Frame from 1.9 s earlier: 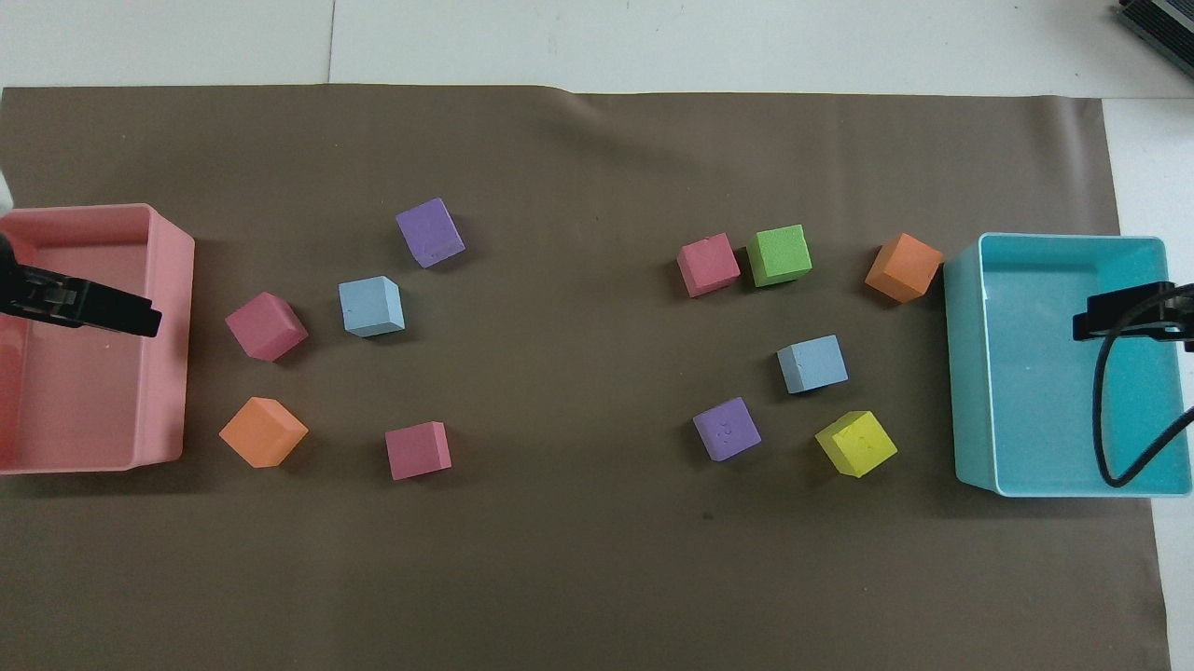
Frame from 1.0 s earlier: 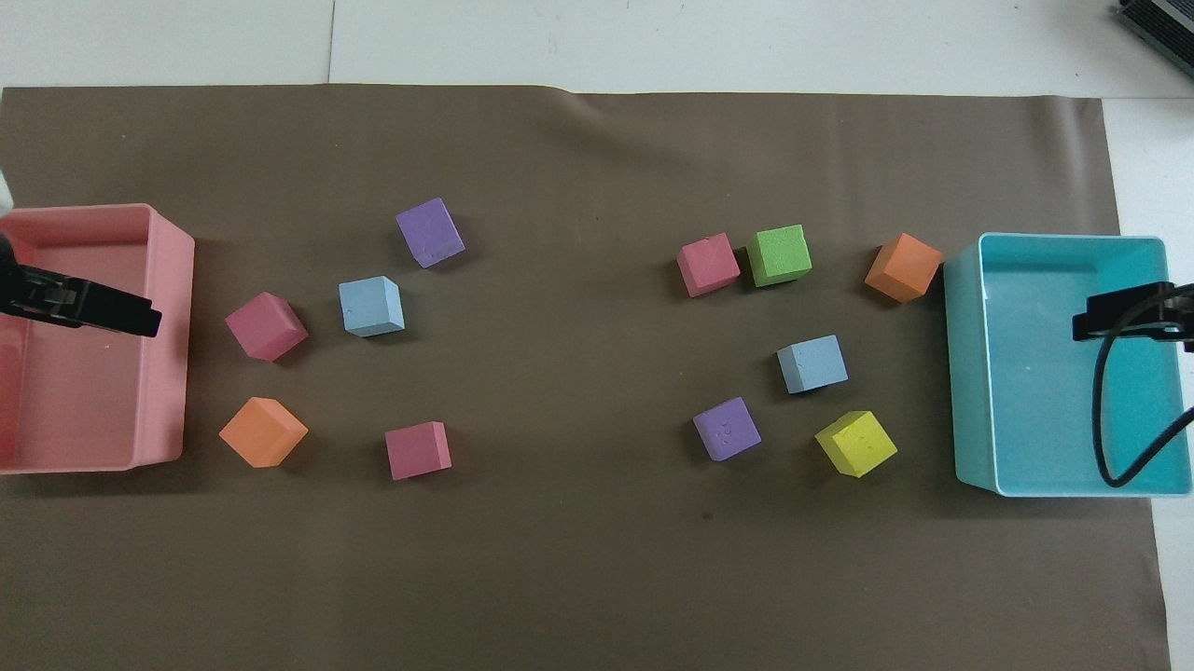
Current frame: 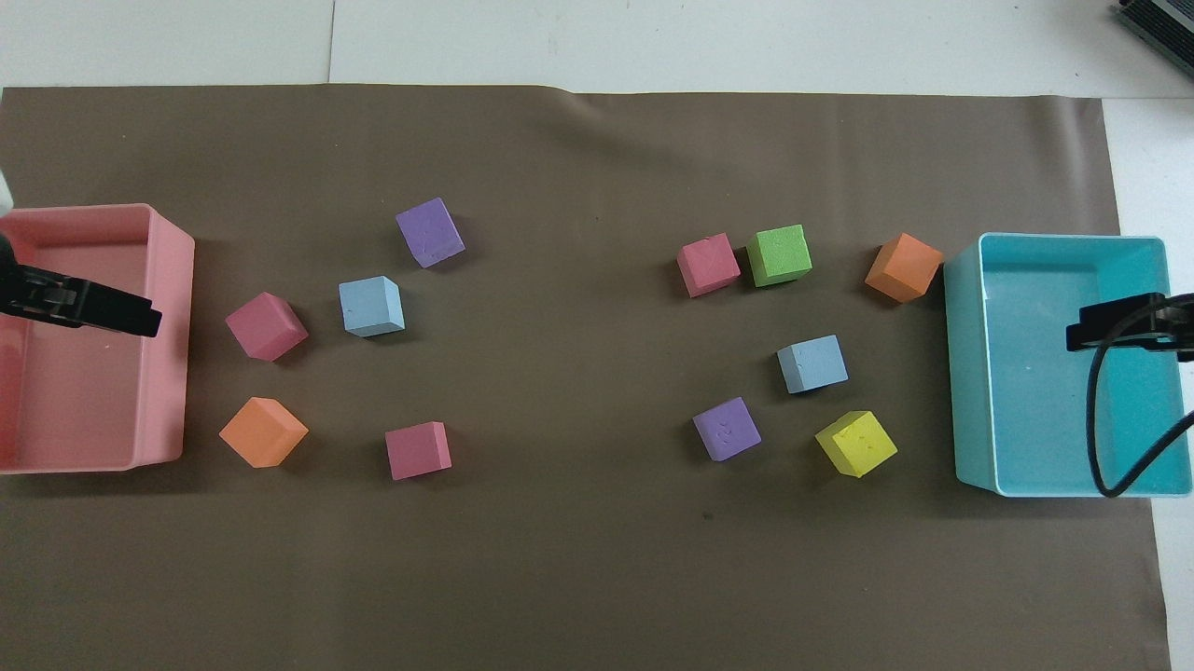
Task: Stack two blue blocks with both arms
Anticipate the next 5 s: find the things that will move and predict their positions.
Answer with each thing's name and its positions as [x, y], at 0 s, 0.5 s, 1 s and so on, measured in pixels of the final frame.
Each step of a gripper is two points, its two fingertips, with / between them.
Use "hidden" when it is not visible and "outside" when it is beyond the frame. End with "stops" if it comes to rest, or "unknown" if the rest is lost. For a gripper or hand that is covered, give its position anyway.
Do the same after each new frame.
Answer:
robot's right gripper: [1181, 347]/[1077, 338] [1182, 348]/[1078, 339] [1182, 350]/[1079, 340] [1183, 355]/[1080, 345] [1169, 361]/[1067, 352] [1010, 337]/[924, 339] [922, 330]/[846, 335] [875, 344]/[809, 357] [857, 354]/[796, 372] [846, 363]/[787, 381] [843, 365]/[786, 384]

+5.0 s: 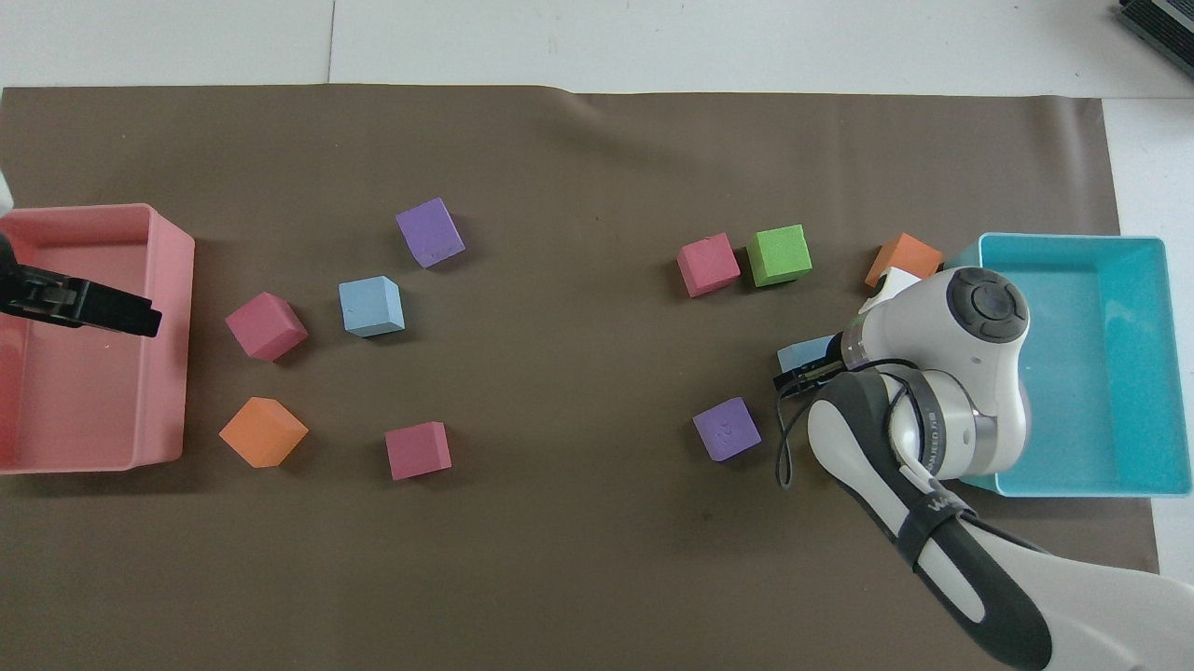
light blue block: [812, 363] [812, 362] [834, 347] [857, 340] [774, 322] [736, 313] [664, 334] hidden hidden hidden hidden
robot's right gripper: [842, 366]/[786, 384] [829, 370]/[793, 381] [847, 352]/[810, 363] [875, 349]/[835, 360] [790, 334]/[746, 340] [749, 324]/[705, 327] [651, 359]/[608, 361] [608, 383]/[567, 385] [610, 389]/[570, 389] [607, 395]/[568, 394] [617, 394]/[553, 393]

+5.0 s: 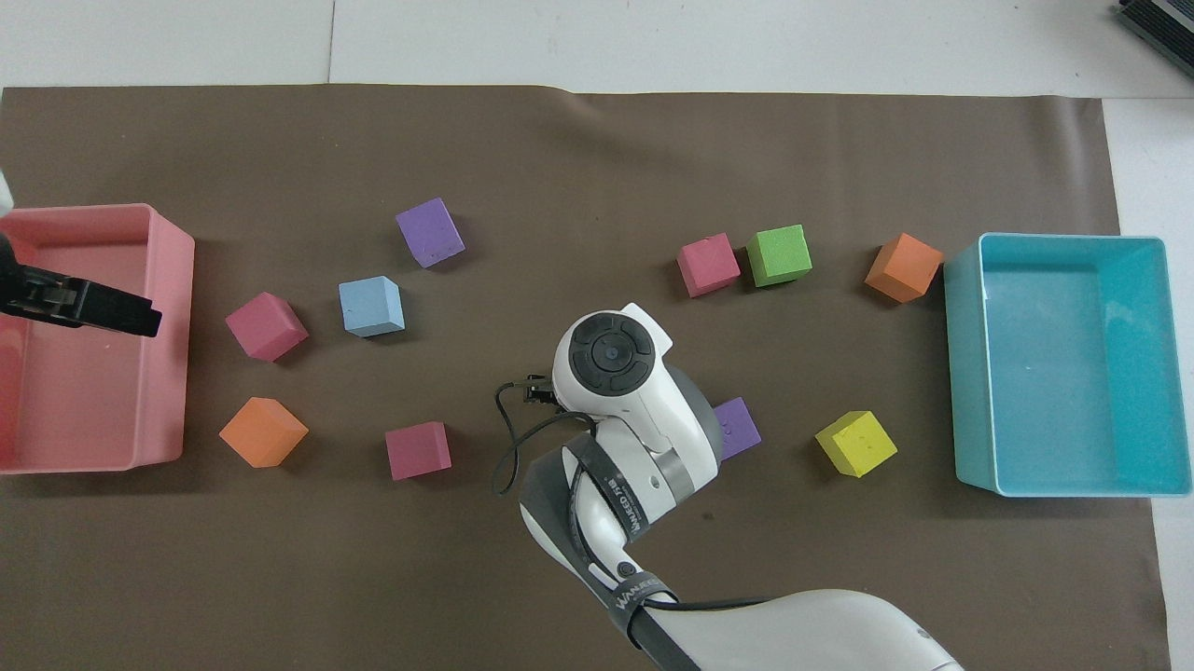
robot's left gripper: [147, 319]/[45, 302] [147, 319]/[45, 302] [147, 319]/[45, 302] [147, 319]/[45, 302] [135, 337]/[31, 318] [133, 317]/[27, 300] [131, 309]/[23, 297] [219, 279]/[119, 278] [289, 225]/[204, 234] [350, 232]/[277, 242] [378, 267]/[312, 276]
robot's right gripper: [617, 393]/[552, 393] [626, 365]/[555, 363] [753, 336]/[678, 343] [795, 324]/[733, 329] [751, 355]/[736, 356] [716, 374]/[715, 374] [660, 387]/[660, 387] [662, 392]/[662, 392] [664, 388]/[664, 388] [649, 382]/[649, 382] [644, 374]/[644, 374]

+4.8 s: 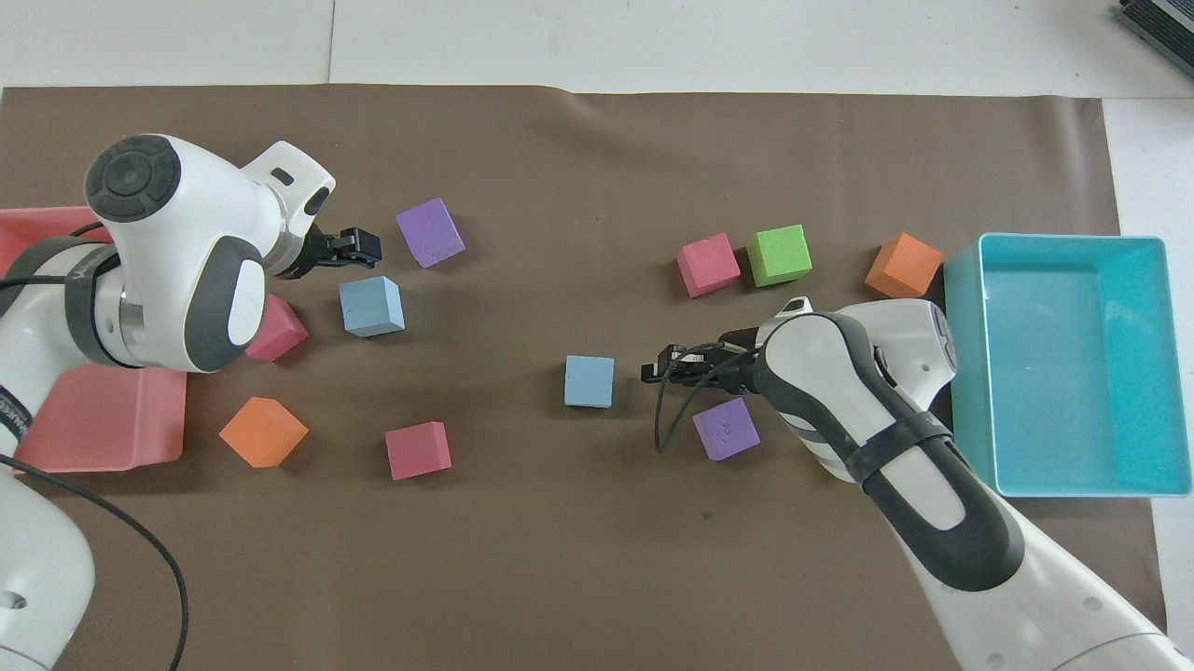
robot's left gripper: [365, 256]/[297, 266] [397, 283]/[331, 290] [393, 294]/[340, 300] [370, 291]/[327, 294] [388, 276]/[342, 275] [541, 335]/[497, 327] [593, 368]/[550, 362] [598, 368]/[557, 363] [603, 370]/[561, 365] stops

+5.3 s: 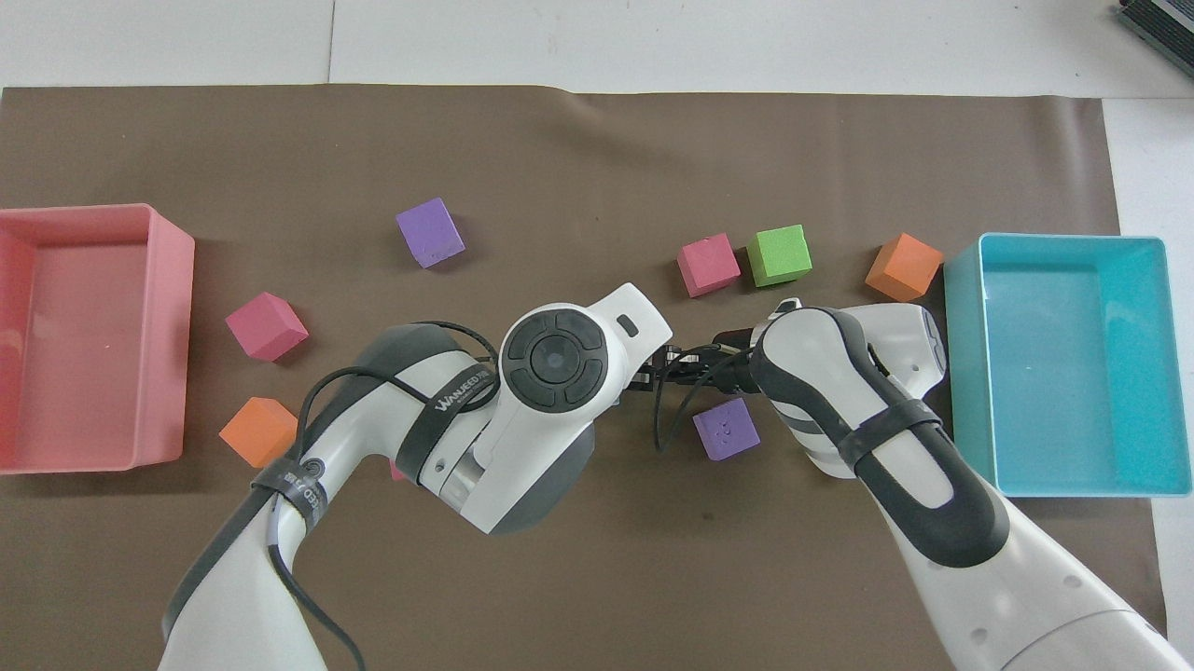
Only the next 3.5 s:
robot's left gripper: [623, 374]/[555, 368] [625, 374]/[553, 368] [602, 373]/[524, 368] [427, 382]/[345, 380] [265, 368]/[183, 358] [145, 290]/[45, 279] [86, 286]/outside [100, 295]/outside
robot's right gripper: [639, 372]/[638, 372] [635, 374]/[634, 374] [647, 362]/[647, 362] [716, 325]/[714, 326] [852, 301]/[800, 319] [954, 292]/[879, 313] [1063, 289]/[975, 309] [1155, 327]/[1053, 324]

